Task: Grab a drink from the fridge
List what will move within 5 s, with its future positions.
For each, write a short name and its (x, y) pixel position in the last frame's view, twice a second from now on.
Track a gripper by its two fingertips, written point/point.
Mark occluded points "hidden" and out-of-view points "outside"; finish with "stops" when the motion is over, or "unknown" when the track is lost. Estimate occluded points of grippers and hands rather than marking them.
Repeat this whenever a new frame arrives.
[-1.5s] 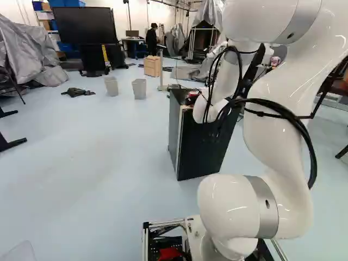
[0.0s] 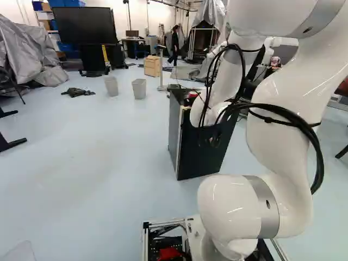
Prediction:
robot's right gripper: (183, 127)/(201, 122) (182, 122)/(201, 119) (179, 116)/(199, 112) (176, 109)/(197, 105) (177, 103)/(198, 100) (179, 101)/(199, 99) (183, 99)/(203, 99) (181, 98)/(201, 97) (181, 97)/(199, 96) (186, 94)/(193, 94) (187, 89)/(194, 89)

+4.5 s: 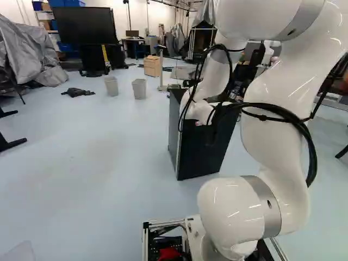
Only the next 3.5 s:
robot's right gripper: (186, 94)/(193, 94) (187, 89)/(194, 89) (187, 87)/(194, 87) (187, 89)/(194, 89) (187, 95)/(194, 95) (187, 105)/(194, 105) (187, 113)/(195, 112) (187, 116)/(195, 116)

